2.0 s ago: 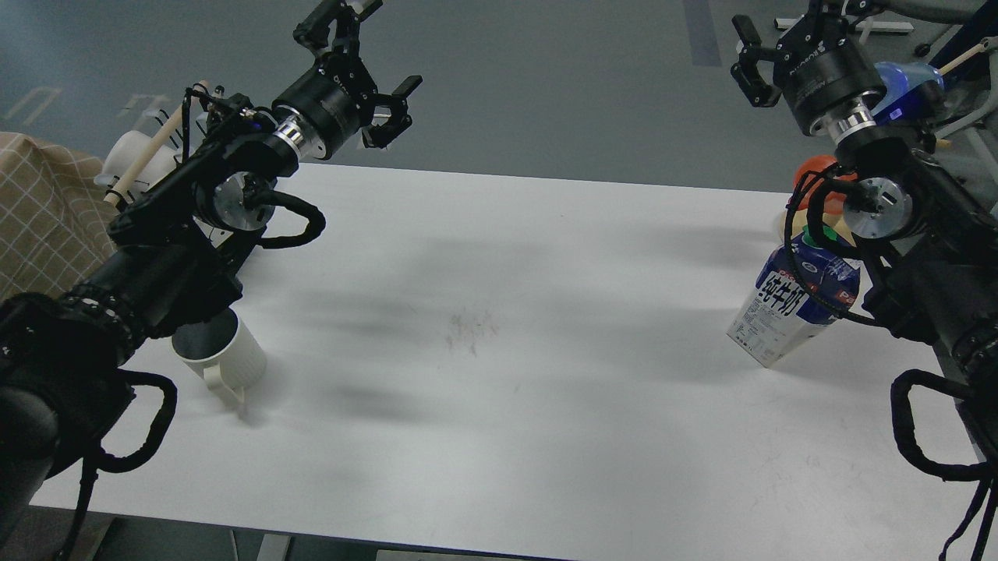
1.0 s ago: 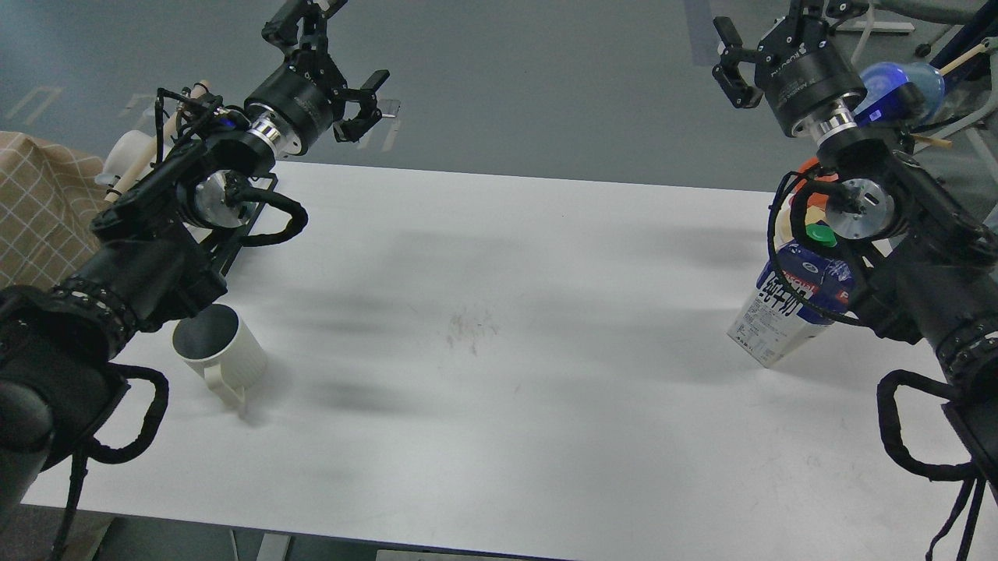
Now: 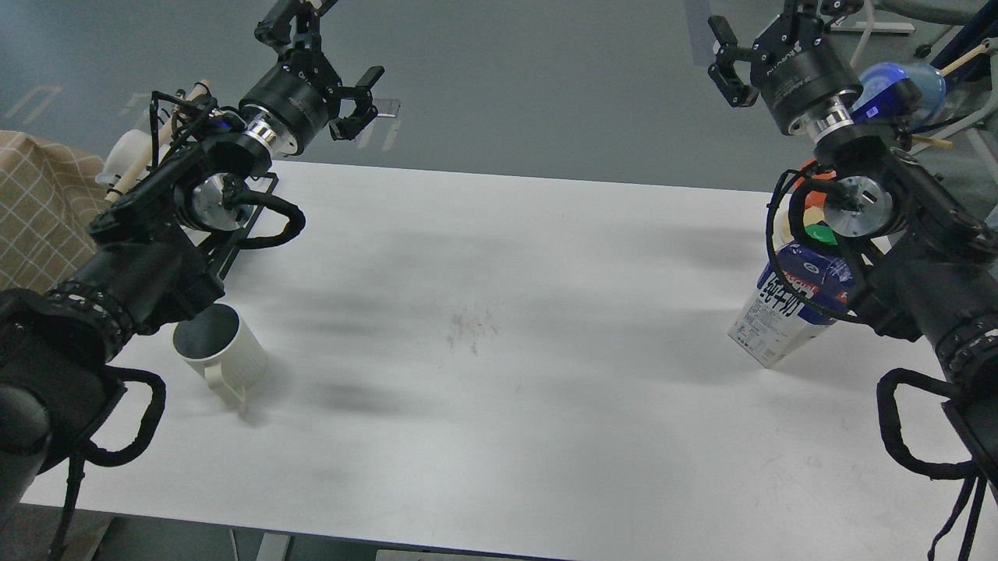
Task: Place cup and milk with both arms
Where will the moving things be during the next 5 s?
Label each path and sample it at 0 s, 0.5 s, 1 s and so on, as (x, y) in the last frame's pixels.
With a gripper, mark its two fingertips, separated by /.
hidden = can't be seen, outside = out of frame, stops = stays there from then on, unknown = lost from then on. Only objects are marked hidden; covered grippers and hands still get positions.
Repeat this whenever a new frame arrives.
white mug with dark interior: (221, 352) (221, 352) (221, 352) (221, 352) (221, 352) (221, 352) (222, 352) (224, 353) (236, 350) (286, 301) (461, 233)
robot's left gripper: outside/(377, 67) (348, 0)/(389, 68) (361, 6)/(388, 75) (328, 72)/(293, 103) (200, 272)/(147, 248) (217, 325)/(168, 306) (222, 325)/(188, 315) (217, 333)/(194, 326) (205, 329)/(205, 329) (262, 249)/(262, 249) (445, 204)/(445, 204)
robot's right gripper: outside/(723, 18) outside/(723, 18) outside/(720, 18) outside/(719, 14) outside/(714, 15) outside/(708, 17) outside/(709, 29) outside/(709, 32) outside/(709, 36) outside/(710, 34) outside/(714, 0)

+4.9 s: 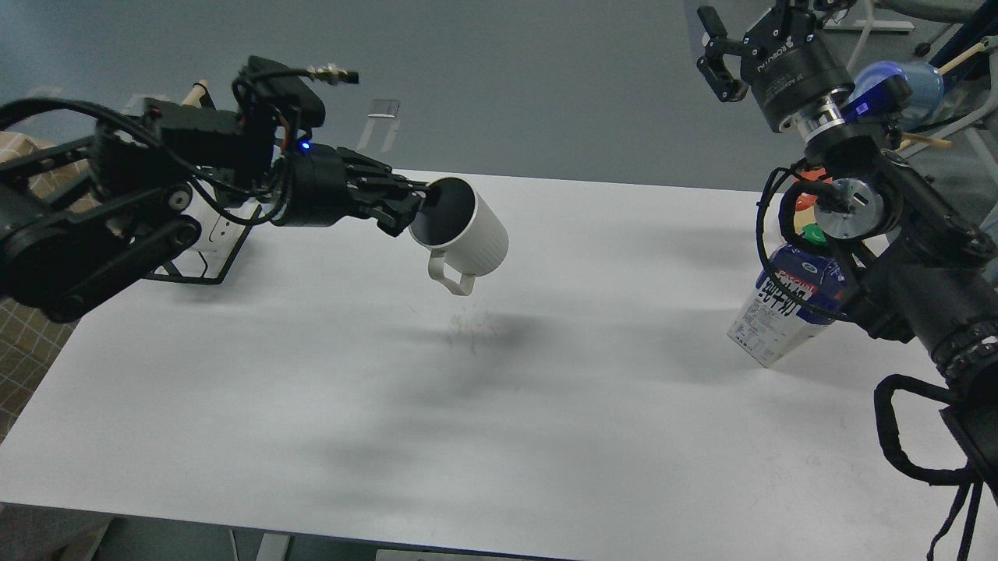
white mug with dark interior: (460, 229) (467, 265) (474, 300) (480, 319) stops
robot's left gripper: (431, 194)/(431, 194) (469, 261)/(469, 261) (467, 284)/(466, 284) (481, 296)/(453, 259) (516, 192)/(476, 156) outside outside outside/(374, 7) outside/(376, 19) outside/(378, 25) outside/(377, 26)
robot's right gripper: outside/(712, 11) outside outside outside outside outside (943, 39)/(966, 72) (949, 226)/outside (867, 316)/(925, 287) (824, 305)/(870, 282) (821, 290)/(823, 289)

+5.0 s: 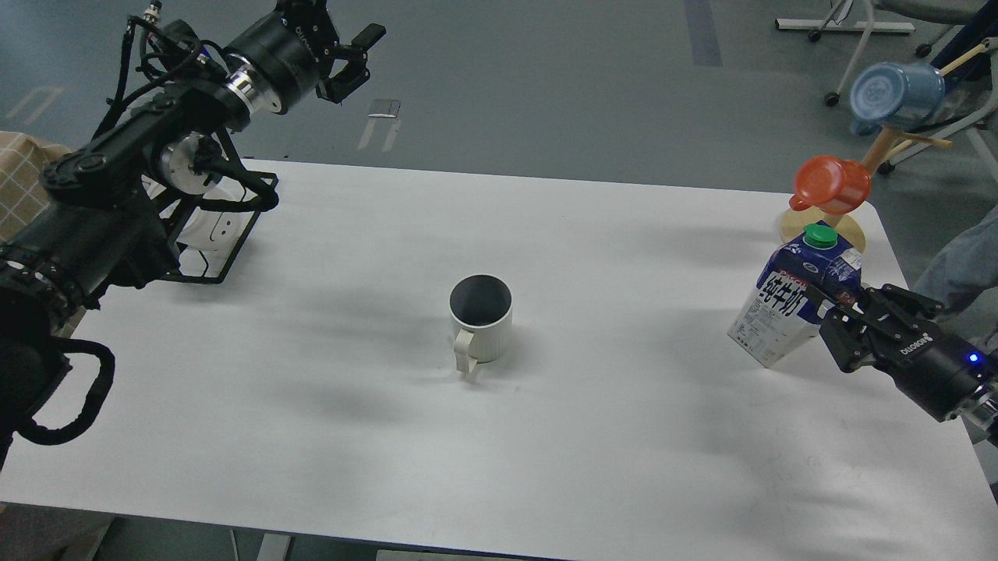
blue and white milk carton: (795, 298) (781, 273) (704, 249) (635, 268) (598, 282) (586, 293) (580, 289) (587, 295) (597, 300) stops
robot's right gripper: (821, 290)/(823, 289) (815, 266)/(815, 266) (717, 247)/(717, 247) (649, 256)/(650, 256) (622, 279)/(624, 277) (606, 291)/(609, 288) (603, 286)/(606, 282) (594, 291)/(611, 273) (595, 297)/(616, 274) (613, 303)/(641, 272) (654, 309)/(683, 272)

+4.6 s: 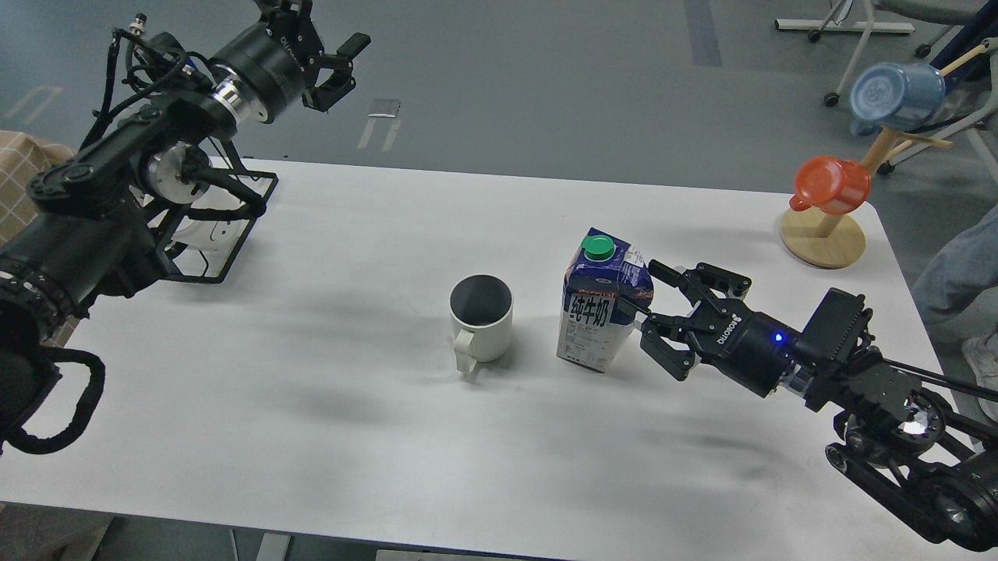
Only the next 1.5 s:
robot's right gripper: (622, 306)/(651, 274) (672, 297)/(701, 260) (821, 29)/(852, 41) outside

